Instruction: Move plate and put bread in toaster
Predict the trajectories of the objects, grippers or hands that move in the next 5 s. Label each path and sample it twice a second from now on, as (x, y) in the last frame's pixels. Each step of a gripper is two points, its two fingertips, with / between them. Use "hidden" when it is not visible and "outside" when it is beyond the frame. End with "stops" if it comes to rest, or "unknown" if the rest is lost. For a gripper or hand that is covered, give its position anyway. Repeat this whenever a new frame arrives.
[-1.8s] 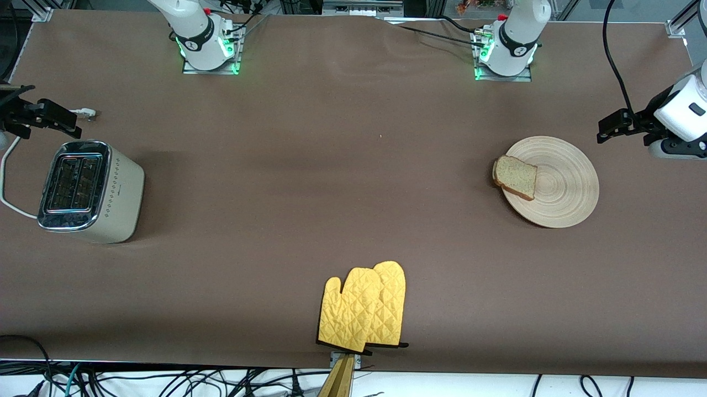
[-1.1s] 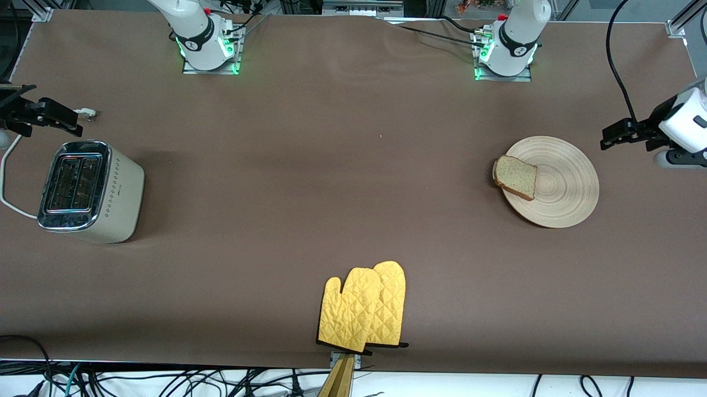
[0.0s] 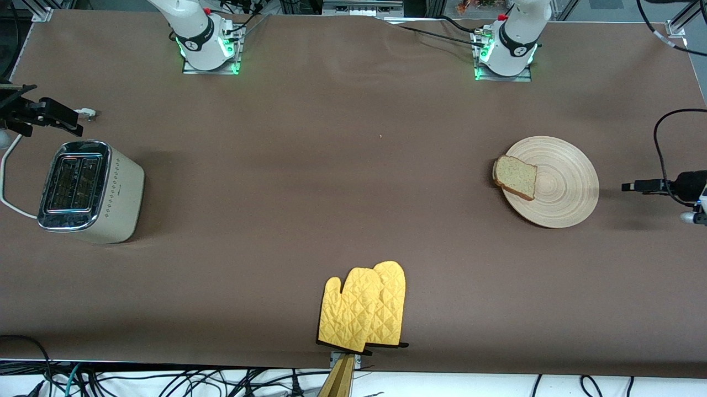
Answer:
round wooden plate: (550, 182) (550, 182) (548, 182) (546, 181) (532, 184) (500, 191) (434, 199) (340, 204) (317, 208) (319, 212) (320, 213)
slice of bread: (515, 176) (515, 176) (513, 177) (511, 178) (496, 182) (461, 189) (393, 200) (300, 211) (280, 217) stops
robot's left gripper: (623, 188)/(642, 190) (590, 191)/(599, 195) (574, 187)/(579, 190) (572, 186)/(573, 187) (567, 188)/(568, 189) (556, 195)/(556, 197) (472, 204)/(472, 206) (359, 201)/(361, 202) (349, 208)/(351, 208) (350, 209)/(354, 211) (376, 222)/(387, 226)
robot's right gripper: (33, 132)/(79, 132) (33, 132)/(79, 132) (33, 132)/(79, 132) (33, 132)/(79, 132) (32, 132)/(78, 132) (30, 133)/(76, 133) (31, 133)/(76, 134) (28, 134)/(73, 135) (43, 139)/(86, 140) (139, 161)/(172, 156) (203, 194)/(228, 192)

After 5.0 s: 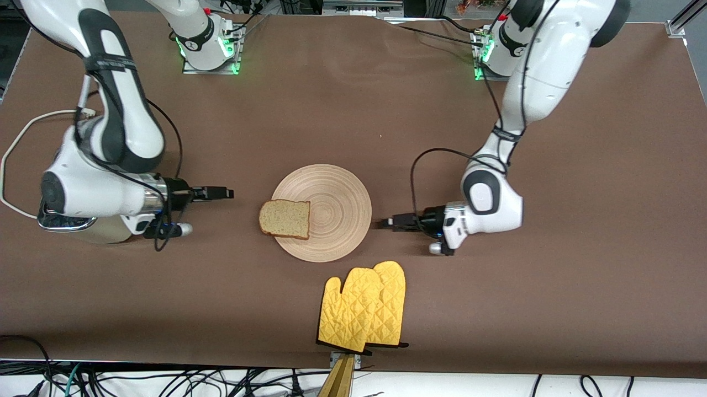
slice of bread: (285, 218) (285, 218) (285, 218) (275, 218) (244, 208) (142, 182) (74, 169) (67, 173) (60, 176) (70, 182) (76, 185)
robot's left gripper: (380, 223)/(391, 227) (459, 214)/(473, 222) (518, 185)/(545, 197) (593, 160)/(633, 173) (624, 149)/(673, 161) (605, 134)/(648, 137) (600, 134)/(641, 133) (598, 135)/(639, 133) (598, 135)/(639, 133) (591, 136)/(631, 135) (590, 140)/(629, 138)
robot's right gripper: (206, 196)/(230, 193) (241, 210)/(259, 205) (253, 219)/(266, 216) (266, 217)/(267, 217) (221, 200)/(223, 200) (114, 173)/(116, 173) (39, 156)/(41, 156) (35, 159)/(38, 160) (32, 167)/(35, 167) (32, 177)/(44, 177) (44, 165)/(83, 164)

